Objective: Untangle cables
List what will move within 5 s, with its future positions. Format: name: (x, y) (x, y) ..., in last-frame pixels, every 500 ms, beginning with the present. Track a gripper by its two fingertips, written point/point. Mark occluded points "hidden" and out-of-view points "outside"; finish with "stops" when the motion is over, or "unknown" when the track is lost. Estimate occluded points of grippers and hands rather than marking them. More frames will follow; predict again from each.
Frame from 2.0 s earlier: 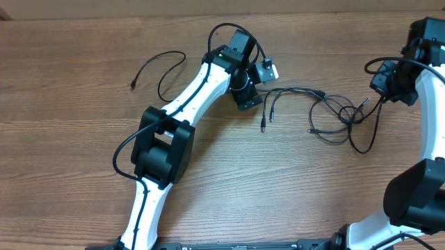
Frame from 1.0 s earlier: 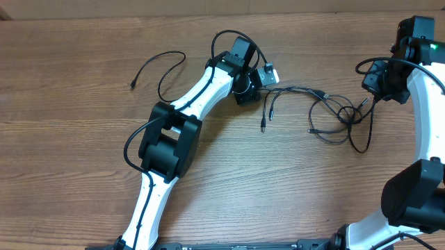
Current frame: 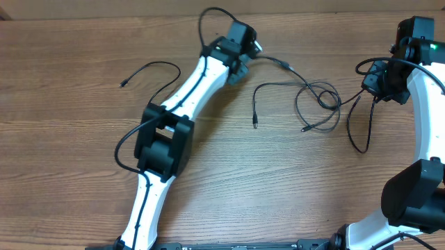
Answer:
black USB cable with thick plug: (195, 87) (161, 87) (147, 87) stops
dark grey USB cable: (303, 102) (301, 101) (300, 101) (300, 101) (300, 101) (299, 100) (297, 99) (293, 98) (284, 98) (276, 97) (271, 91)
black cable with small loop: (339, 106) (336, 103) (335, 101) (335, 101) (332, 101) (328, 100) (324, 99) (321, 99) (315, 101) (307, 102) (300, 98)
robot's left gripper: (226, 63)/(226, 63) (168, 44)/(168, 44) (166, 41)/(197, 55) (229, 53)/(254, 74) (251, 58)/(274, 81) (265, 67)/(282, 90) (277, 73)/(291, 98) (276, 68)/(290, 92) (272, 58)/(287, 84) (270, 64)/(280, 86) (274, 72)/(274, 72)
robot's right gripper: (372, 92)/(372, 92) (373, 91)/(373, 91) (373, 90)/(373, 90) (370, 90)/(370, 90) (354, 90)/(354, 90) (341, 88)/(341, 88) (325, 82)/(325, 82) (322, 88)/(322, 88) (316, 93)/(316, 93) (305, 93)/(305, 93) (304, 94)/(304, 94)

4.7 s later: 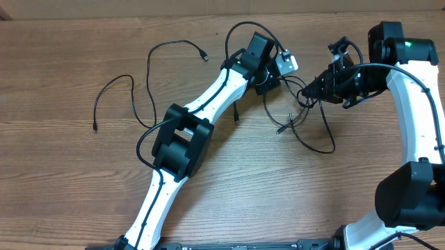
dark grey USB cable: (274, 96) (269, 88) (264, 79) (243, 71) (230, 71) (227, 71) (232, 79) (216, 79) (188, 94) (181, 98) (181, 99)
black cable with small loop: (303, 101) (299, 96) (294, 88) (286, 80) (301, 86) (329, 90) (343, 101) (345, 103) (352, 108) (353, 110) (345, 104)
robot's left gripper: (273, 71)/(277, 81) (268, 66)/(268, 66) (256, 49)/(256, 49) (220, 44)/(220, 44) (193, 54)/(194, 54) (177, 54)/(177, 54) (153, 51)/(153, 51) (130, 52)/(130, 52) (99, 54)/(108, 55) (104, 49)/(139, 54) (182, 43)/(212, 56)
robot's right gripper: (304, 94)/(304, 94) (304, 92)/(304, 92) (309, 90)/(309, 90) (319, 88)/(319, 88) (349, 86)/(349, 86) (394, 93)/(394, 93) (416, 99)/(416, 99) (417, 98)/(417, 98) (416, 98)/(416, 98) (414, 97)/(414, 97) (399, 91)/(399, 91)

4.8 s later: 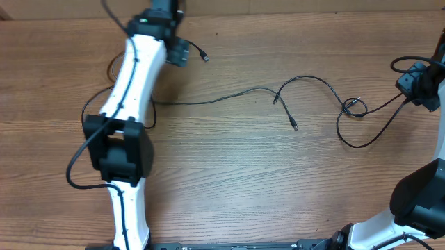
black cable with small loop: (353, 110) (335, 96) (316, 81) (300, 67) (283, 62) (273, 66) (273, 63) (281, 55) (284, 53) stops
robot's left gripper: (148, 45)/(180, 56) (213, 46)/(242, 62) (184, 50)/(214, 63) (167, 53)/(199, 64) (168, 55)/(199, 65) (170, 57)/(201, 66) (170, 57)/(201, 66) (168, 55)/(199, 65) (149, 43)/(185, 51) (152, 37)/(189, 42) (194, 36)/(231, 47)
robot's right gripper: (408, 94)/(408, 94) (372, 84)/(372, 84) (337, 63)/(337, 63) (338, 17)/(338, 17) (289, 26)/(289, 26) (254, 47)/(260, 47) (247, 44)/(276, 45) (262, 4)/(297, 3) (240, 40)/(274, 35) (247, 51)/(283, 47) (283, 53)/(319, 53)

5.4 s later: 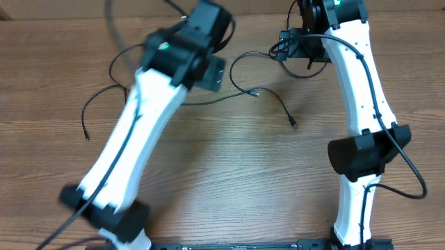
black cable with small loop: (284, 53) (284, 53) (284, 53) (284, 53) (284, 53) (284, 53) (284, 53) (284, 53) (285, 52) (301, 49) (355, 53)
robot's left gripper: (162, 66)/(203, 76) (133, 91)/(184, 98) (121, 140)/(166, 136) (125, 137)/(169, 132) (138, 129)/(179, 126) (144, 123)/(183, 119) (141, 118)/(181, 112) (141, 118)/(181, 112) (143, 114)/(182, 108) (141, 113)/(180, 106) (141, 111)/(181, 104)
robot's right gripper: (287, 57)/(325, 58) (295, 49)/(340, 50) (319, 87)/(362, 96) (312, 76)/(345, 86) (327, 54)/(357, 64) (317, 52)/(345, 58) (325, 55)/(332, 56) (323, 53)/(333, 54) (328, 55)/(328, 55) (365, 37)/(365, 37) (441, 58)/(441, 58)

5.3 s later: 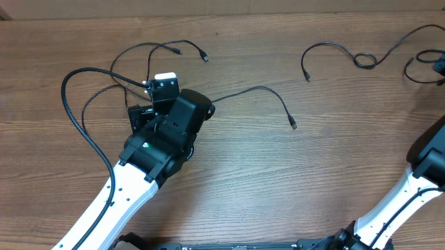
dark grey USB cable: (181, 99) (181, 99) (181, 99) (181, 99) (181, 99) (181, 99) (181, 99) (181, 99) (181, 99) (182, 99) (203, 97)
robot's left gripper: (140, 108)/(180, 100) (140, 106)/(179, 97) (144, 107)/(183, 99) (146, 108)/(185, 102) (145, 119)/(184, 115) (146, 120)/(184, 116) (148, 120)/(187, 116) (150, 120)/(189, 116) stops
robot's right gripper: outside (428, 55)/outside (376, 37)/(409, 48) (298, 67)/(327, 71) (289, 82)/(324, 79) (284, 118)/(316, 118) (263, 114)/(290, 109) (265, 114)/(292, 108) (279, 108)/(289, 105) (285, 106)/(285, 106) (310, 103)/(310, 103)

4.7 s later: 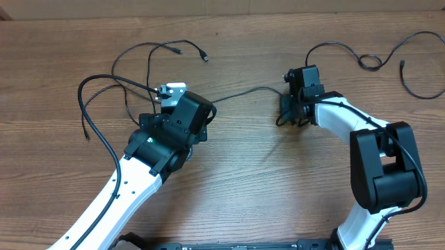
black USB cable with thick plug: (144, 90) (145, 90) (151, 91) stops
dark grey USB cable: (182, 99) (220, 95) (267, 93) (296, 97) (296, 97) (296, 97) (296, 97) (296, 97) (296, 97) (296, 96) (297, 92)
robot's right gripper: (291, 106)/(291, 106) (331, 101)/(331, 101) (410, 108)/(410, 108) outside (386, 92)/(406, 106) (287, 79)/(310, 79) (256, 108)/(281, 94) (252, 104)/(271, 81) (250, 110)/(265, 88) (247, 103)/(261, 84) (256, 88)/(256, 88)

